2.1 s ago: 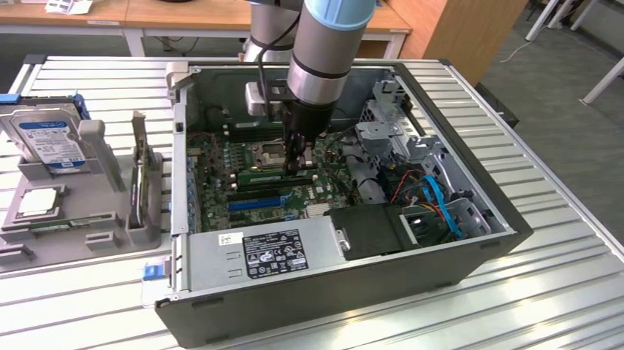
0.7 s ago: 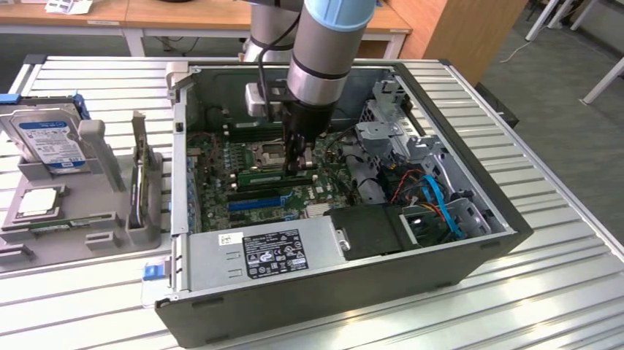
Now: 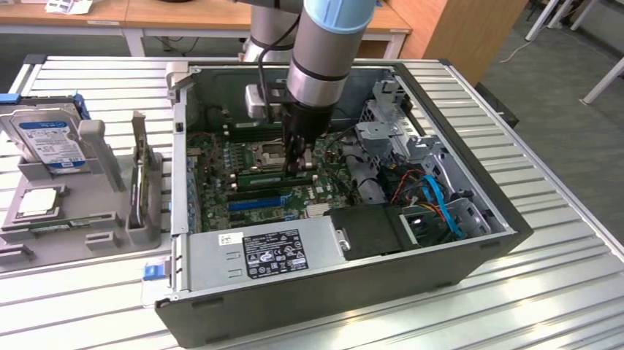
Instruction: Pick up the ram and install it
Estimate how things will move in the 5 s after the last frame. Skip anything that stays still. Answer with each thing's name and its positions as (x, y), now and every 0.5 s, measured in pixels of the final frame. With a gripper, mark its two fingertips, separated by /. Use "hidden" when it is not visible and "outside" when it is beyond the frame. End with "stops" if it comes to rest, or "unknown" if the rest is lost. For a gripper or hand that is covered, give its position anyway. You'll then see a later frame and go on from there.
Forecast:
black robot gripper: (290, 177)/(290, 173) (290, 178)/(290, 174) (290, 178)/(290, 174) (290, 178)/(290, 174) (290, 180)/(290, 172) (291, 180)/(290, 172) (291, 178)/(290, 170) (292, 176)/(291, 167) (292, 172)/(291, 163) (293, 168)/(292, 159) (293, 163)/(293, 155)

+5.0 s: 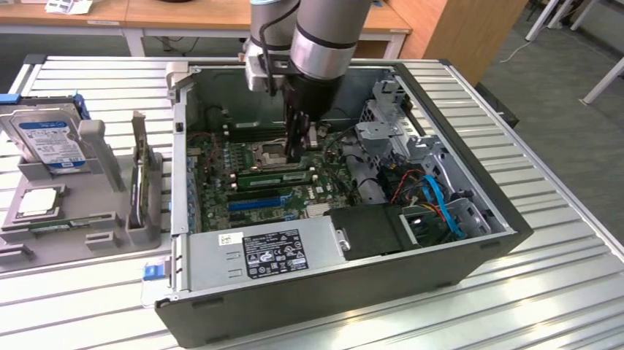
black robot gripper: (293, 163)/(293, 155) (293, 158)/(293, 150) (295, 153)/(294, 144) (296, 147)/(295, 139) (296, 142)/(295, 133) (297, 137)/(296, 128) (297, 134)/(296, 125) stops

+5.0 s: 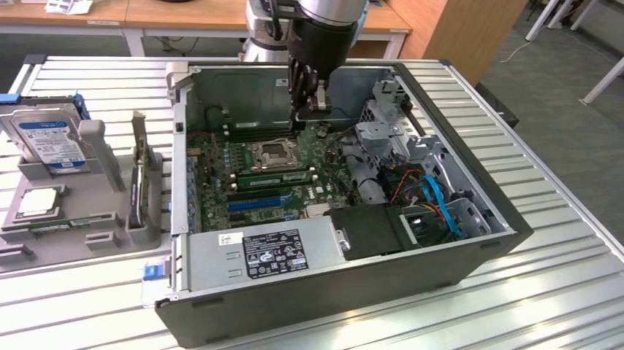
black robot gripper: (297, 130)/(297, 126) (297, 130)/(297, 126) (298, 129)/(297, 126) (299, 129)/(298, 126) (305, 129)/(304, 126) (310, 129)/(309, 126) (316, 129)/(316, 126) stops

